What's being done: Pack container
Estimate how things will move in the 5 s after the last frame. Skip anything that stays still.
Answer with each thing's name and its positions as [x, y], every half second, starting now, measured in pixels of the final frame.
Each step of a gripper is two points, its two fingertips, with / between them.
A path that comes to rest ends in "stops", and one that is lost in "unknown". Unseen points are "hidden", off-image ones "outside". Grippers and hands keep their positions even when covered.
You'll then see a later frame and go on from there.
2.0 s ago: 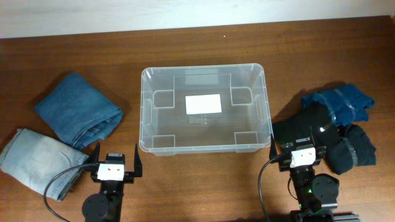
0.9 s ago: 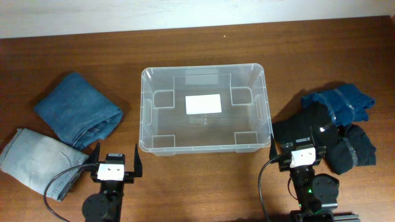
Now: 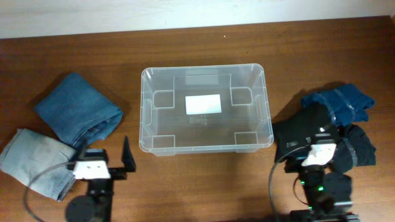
large black taped clothing bundle: [305, 130] [305, 130] [305, 130] [304, 129] [314, 94] [212, 100] [181, 118] [178, 121] stops
blue taped clothing bundle: [338, 107] [338, 107] [338, 107] [338, 107] [336, 108] [336, 108] [336, 108] [336, 108] [336, 108] [331, 101] [269, 78]
left gripper: [85, 138]/[126, 136] [79, 110]/[123, 108] [80, 104]/[125, 102] [80, 104]/[125, 102] [77, 105]/[121, 103] [51, 122]/[90, 110] [47, 125]/[84, 111] stops
right gripper: [282, 139]/[323, 126] [288, 120]/[321, 114] [309, 139]/[320, 112] [304, 133]/[312, 123] [310, 109]/[315, 99] [216, 114]/[216, 103] [189, 119]/[190, 101] [314, 79]/[321, 58] [322, 117]/[327, 99] [325, 111]/[329, 104] [266, 102]/[267, 93]

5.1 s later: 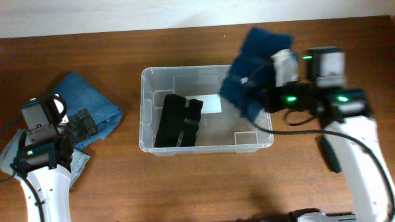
blue taped clothing bundle: [256, 73] [235, 102] [226, 113] [226, 113] [226, 113] [226, 113] [226, 113] [226, 113] [229, 113] [233, 113] [233, 113]
small black taped clothing bundle: [349, 148] [349, 148] [349, 148] [349, 148] [348, 148] [341, 141] [304, 100] [244, 80] [204, 107] [205, 110] [205, 110]
left gripper: [48, 125]/[86, 110] [48, 125]/[86, 110] [48, 125]/[86, 110] [48, 124]/[86, 109] [48, 123]/[86, 109] [48, 123]/[86, 109] [48, 123]/[86, 109] [48, 123]/[86, 109] [48, 123]/[86, 109] [48, 124]/[86, 109] [42, 129]/[80, 115]
right gripper: [254, 100]/[255, 91] [231, 116]/[229, 107] [272, 99]/[275, 83] [332, 104]/[342, 81] [351, 160]/[359, 141] [341, 149]/[347, 140] [305, 114]/[309, 105] [244, 95]/[244, 85] [200, 111]/[194, 97] [199, 115]/[190, 95] [197, 121]/[186, 102]

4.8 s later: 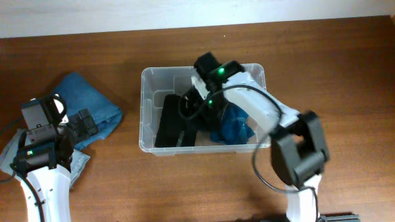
folded light blue jeans: [43, 163] [43, 163] [43, 163] [52, 157] [98, 127] [144, 98] [180, 84] [202, 94] [223, 104] [231, 108] [231, 108]
folded dark blue jeans: [78, 110] [78, 110] [78, 110] [79, 110] [80, 110] [82, 109] [83, 109] [83, 109] [83, 109] [85, 109] [89, 109]
left gripper: [48, 125]/[86, 110] [31, 139]/[66, 128] [19, 162]/[38, 163] [51, 173]/[54, 159] [93, 146]/[98, 132] [136, 118]/[142, 105] [148, 98]/[159, 84] [115, 88]/[135, 74] [82, 79]/[111, 64] [52, 92]/[78, 75] [65, 106]/[80, 94]
right gripper: [196, 121]/[186, 102] [202, 118]/[191, 98] [219, 108]/[208, 85] [226, 107]/[217, 84] [264, 97]/[261, 72] [302, 88]/[305, 60] [325, 82]/[331, 52] [323, 82]/[329, 52] [322, 81]/[328, 52] stops

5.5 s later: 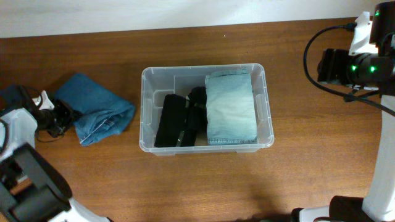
folded dark blue jeans: [94, 109] [141, 107] [178, 107] [178, 109] stops
left gripper: [78, 120]/[81, 113] [129, 113]/[133, 107] [170, 108]/[175, 101] [169, 107]/[175, 95] [168, 106]/[175, 88] [154, 91]/[165, 74] [106, 67]/[117, 59] [76, 95]/[110, 90] [73, 139]/[115, 136] [81, 167]/[121, 162] [84, 175]/[123, 169]
right gripper: [318, 80]/[325, 51] [318, 80]/[325, 51] [318, 80]/[325, 51] [318, 80]/[324, 51] [317, 80]/[323, 51] [298, 81]/[302, 52] [260, 65]/[258, 41] [277, 87]/[273, 61] [287, 129]/[308, 112] [287, 150]/[326, 140] [283, 147]/[325, 139]

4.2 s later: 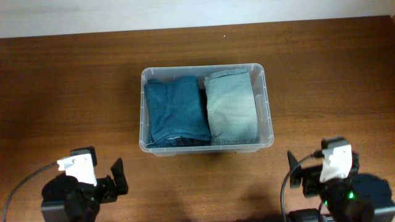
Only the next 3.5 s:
left gripper: [79, 162]/[120, 158] [82, 170]/[122, 165] [84, 175]/[123, 169] [84, 175]/[123, 169] [84, 171]/[123, 165] [84, 152]/[124, 146] [93, 143]/[131, 142] [93, 143]/[131, 142]
right gripper: [289, 151]/[327, 141] [285, 149]/[326, 140] [277, 142]/[318, 134] [270, 134]/[308, 125] stops

